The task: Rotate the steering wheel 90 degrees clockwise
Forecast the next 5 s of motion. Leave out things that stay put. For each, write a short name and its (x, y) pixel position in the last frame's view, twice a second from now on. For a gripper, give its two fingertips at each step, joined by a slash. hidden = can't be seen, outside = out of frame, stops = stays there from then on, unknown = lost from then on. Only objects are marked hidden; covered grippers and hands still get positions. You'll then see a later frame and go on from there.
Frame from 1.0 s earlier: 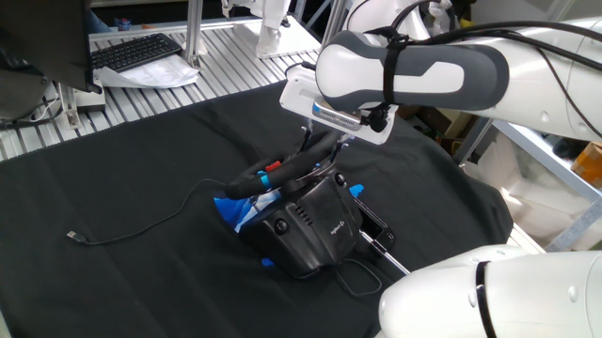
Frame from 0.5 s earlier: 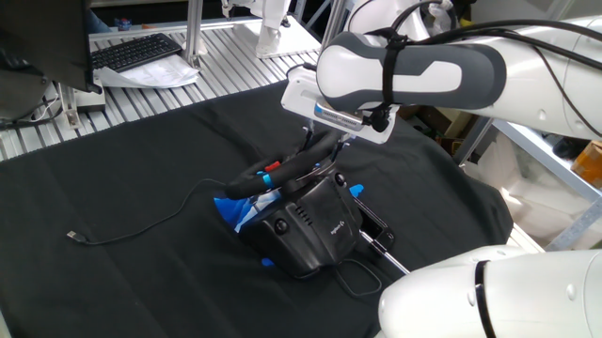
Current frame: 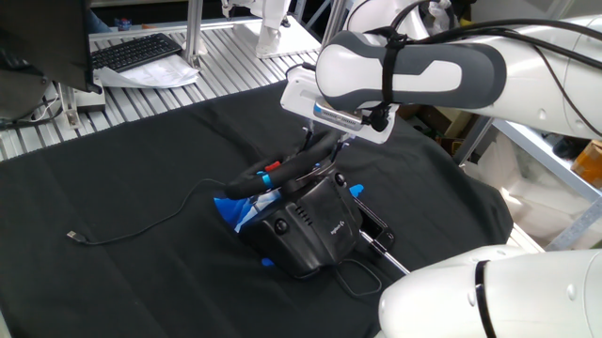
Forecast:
gripper: (329, 160)/(307, 152) (325, 160)/(304, 152) (321, 161)/(300, 152) (314, 166)/(293, 157) (311, 167)/(290, 158) (310, 168)/(290, 158) (301, 172)/(281, 162) (293, 176)/(274, 165) (291, 178)/(271, 167) (287, 179)/(267, 168) (284, 180)/(265, 169)

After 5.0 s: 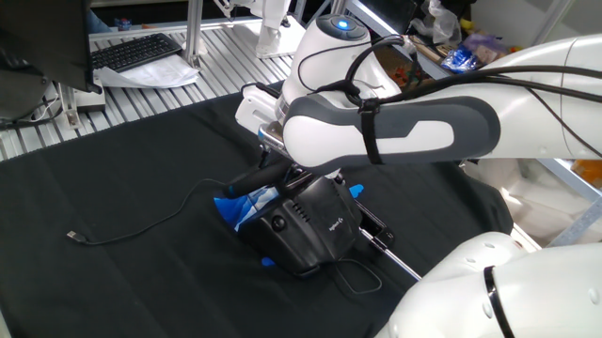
gripper: (284, 180)/(265, 169) (282, 181)/(264, 169) (282, 181)/(264, 169) (282, 181)/(264, 169) (282, 181)/(264, 169) (290, 189)/(255, 165) (289, 177)/(250, 155) (296, 171)/(254, 154) (306, 163)/(261, 152) stops

